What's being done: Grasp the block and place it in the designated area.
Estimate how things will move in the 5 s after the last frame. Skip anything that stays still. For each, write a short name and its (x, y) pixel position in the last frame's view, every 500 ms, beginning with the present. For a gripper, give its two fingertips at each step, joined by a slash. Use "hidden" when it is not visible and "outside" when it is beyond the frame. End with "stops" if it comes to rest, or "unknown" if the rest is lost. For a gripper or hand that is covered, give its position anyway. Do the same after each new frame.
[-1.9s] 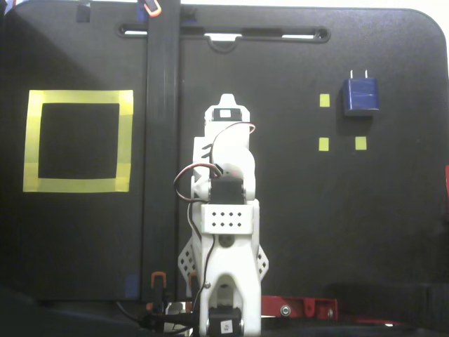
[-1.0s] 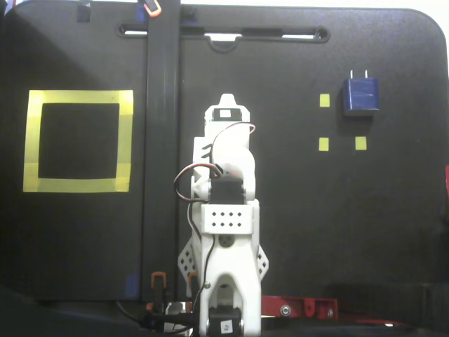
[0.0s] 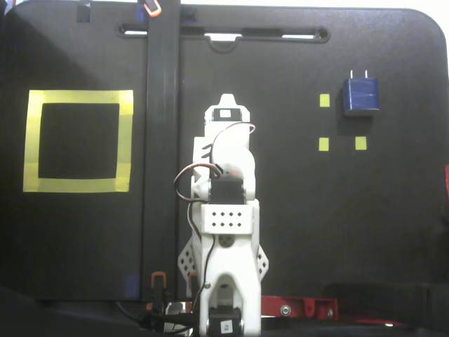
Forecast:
gripper: (227, 97)/(227, 97) (227, 97)/(227, 97) (227, 96)/(227, 96) (228, 56)/(228, 56) (230, 28)/(230, 28) (233, 24)/(233, 24) (295, 39)/(295, 39) (360, 78)/(360, 78) (365, 80)/(365, 80) (398, 47)/(398, 47) (409, 37)/(409, 37)

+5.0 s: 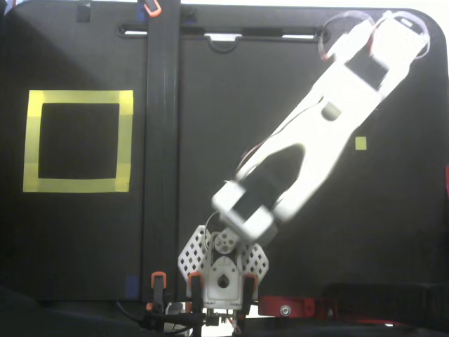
gripper: (409, 37)/(409, 37) (393, 63)/(393, 63) (386, 77)/(386, 77) (385, 77)/(385, 77) (389, 63)/(389, 63) (377, 76)/(377, 76) (378, 73)/(372, 74) (383, 76)/(333, 78) (389, 83)/(340, 86) (389, 89)/(343, 91) (382, 92)/(338, 95)

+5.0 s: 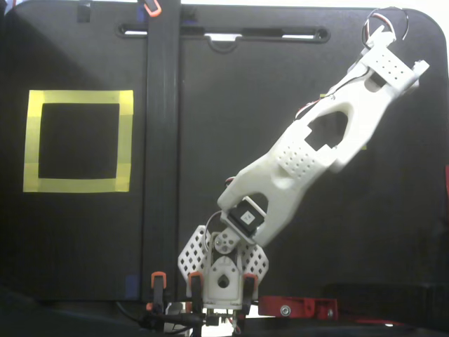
blue plug charger block: (361, 96) (361, 96) (361, 96) hidden hidden hidden hidden hidden hidden (251, 51) (211, 51)
gripper: (382, 92)/(338, 95) (381, 93)/(337, 96) (381, 94)/(349, 97) (381, 95)/(349, 97) (383, 95)/(351, 97) (383, 87)/(348, 88) (374, 87)/(338, 86) (371, 88)/(336, 87) (335, 59)/(301, 56) (274, 42)/(240, 37) (214, 47)/(179, 42)

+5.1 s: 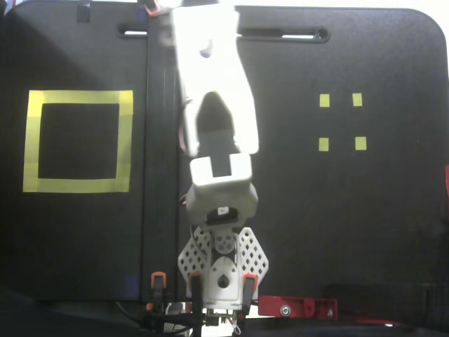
blue plug charger block: (201, 51) (130, 69) (87, 101) (82, 112) (83, 126) (86, 134) stops
gripper: (201, 48)/(167, 42) (144, 67)/(109, 63) (108, 99)/(73, 98) (100, 110)/(64, 111) (103, 123)/(69, 126) (105, 134)/(74, 138) (104, 134)/(73, 137) (108, 134)/(67, 139) (107, 134)/(56, 142) (107, 130)/(54, 136) (106, 117)/(47, 122)

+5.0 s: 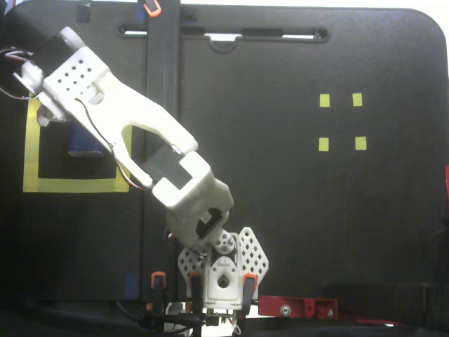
gripper: (106, 117)/(47, 122) (107, 116)/(55, 120) (107, 115)/(106, 115) (99, 108)/(99, 108) (103, 106)/(103, 106) (114, 97)/(114, 97) (189, 63)/(189, 63) (238, 63)/(238, 63) (252, 38)/(252, 38) (252, 28)/(252, 28) (247, 37)/(247, 37)

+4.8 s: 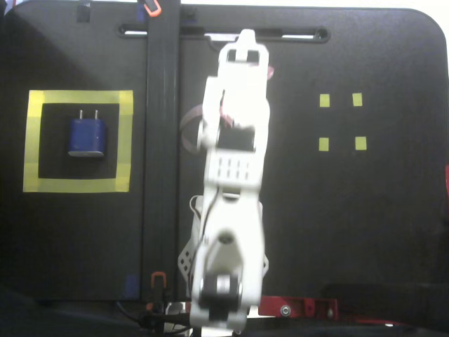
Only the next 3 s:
gripper: (250, 30)/(250, 30) (241, 47)/(241, 47) (241, 53)/(241, 53) (232, 86)/(232, 86) (228, 97)/(228, 97) (227, 97)/(227, 96) unknown

